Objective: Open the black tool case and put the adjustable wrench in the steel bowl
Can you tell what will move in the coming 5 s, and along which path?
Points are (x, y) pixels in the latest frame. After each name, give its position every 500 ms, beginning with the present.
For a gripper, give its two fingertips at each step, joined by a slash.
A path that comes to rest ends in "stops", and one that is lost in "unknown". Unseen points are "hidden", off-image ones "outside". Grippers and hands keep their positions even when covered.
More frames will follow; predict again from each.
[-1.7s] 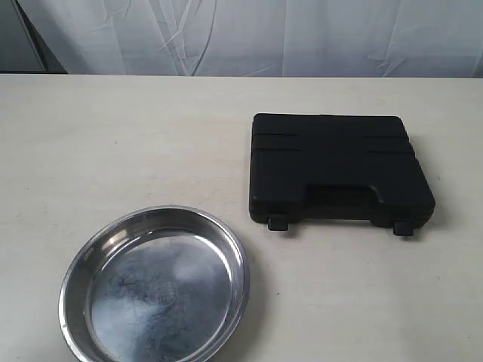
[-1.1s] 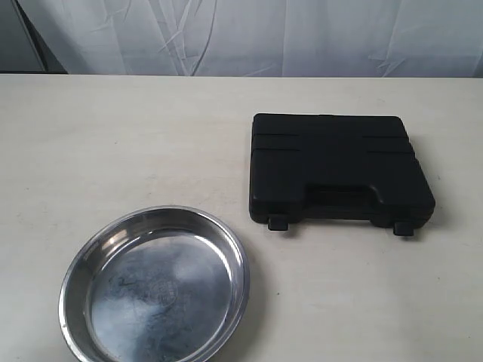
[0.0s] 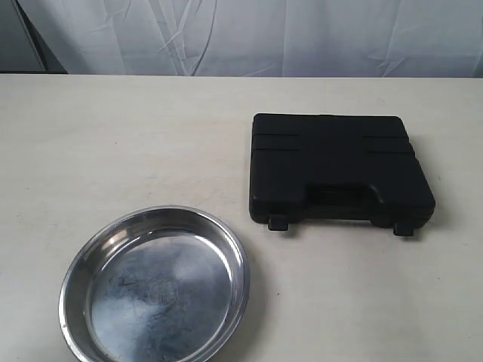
black tool case: (340, 171) (340, 171) (340, 171) (340, 171) (340, 171) (341, 171) (343, 174) (347, 189) (372, 182) (401, 171) (405, 180)
robot's right gripper: outside (325, 217)/(338, 195) (324, 229)/(336, 210) (325, 205)/(336, 187) (323, 223)/(337, 198) (327, 225)/(335, 209) (326, 219)/(335, 203) (320, 200)/(330, 187) (340, 141)/(351, 130) (409, 89)/(420, 83) (393, 90)/(393, 90)

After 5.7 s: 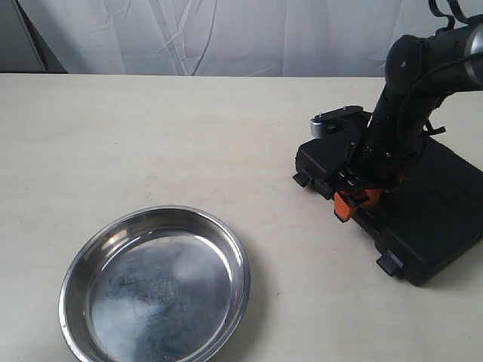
black tool case: (398, 203) (396, 205) (390, 209) (384, 213) (373, 218) (371, 220) (371, 220) (371, 220) (370, 217) (368, 207) (373, 186)
adjustable wrench with black handle: hidden hidden hidden hidden hidden hidden hidden hidden hidden (364, 212) (343, 222)
yellow and black screwdriver: hidden hidden hidden hidden hidden hidden hidden hidden hidden (398, 241) (377, 250)
robot's right gripper: (339, 215)/(364, 205) (347, 217)/(360, 211) (335, 212)/(345, 209) (324, 224)/(333, 221) (303, 241)/(317, 234) (304, 241)/(313, 236) (301, 243)/(315, 235) (301, 243)/(314, 236) (308, 234)/(320, 227) (319, 191)/(328, 185) (409, 90)/(418, 84)

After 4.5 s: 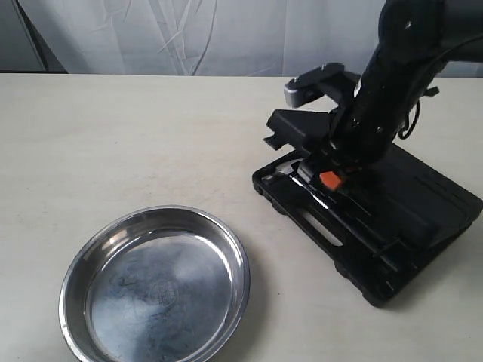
black tool case: (368, 207) (373, 185) (383, 176) (377, 196) stops
adjustable wrench with black handle: (364, 212) (343, 221) (344, 206) stops
yellow and black screwdriver: (398, 241) (376, 249) (368, 235) stops
robot's right gripper: (321, 186)/(331, 180) (415, 89)/(424, 82) outside outside (348, 121)/(349, 121) (320, 190)/(320, 190) (399, 194)/(399, 194) (363, 152)/(363, 152) (325, 184)/(354, 180) (324, 192)/(351, 189) (324, 204)/(351, 202)

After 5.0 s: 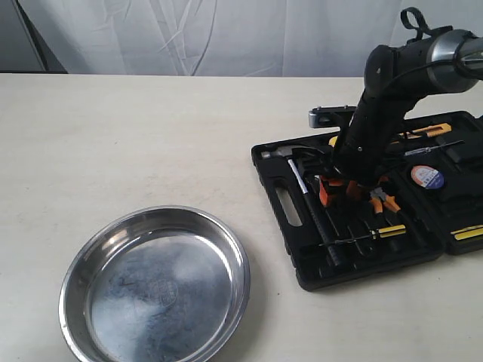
black tool case: (377, 198) (374, 195) (369, 188) stops
adjustable wrench with black handle: (344, 206) (340, 204) (335, 162) (313, 143) (267, 170) (212, 220) (160, 267) (158, 279) (158, 285) stops
round steel bowl: (155, 287) (155, 287) (155, 287) (155, 287) (151, 287) (147, 286) stops
yellow and black screwdriver: (368, 235) (366, 232) (376, 208) stops
robot's right gripper: (324, 206)/(351, 203) (325, 197)/(339, 196) (321, 150)/(335, 148) (302, 105)/(317, 104) (198, 195)/(212, 188) (160, 285)/(174, 273) (134, 265)/(150, 256) (131, 271)/(157, 256) (167, 153)/(167, 153) (331, 116)/(331, 116) outside

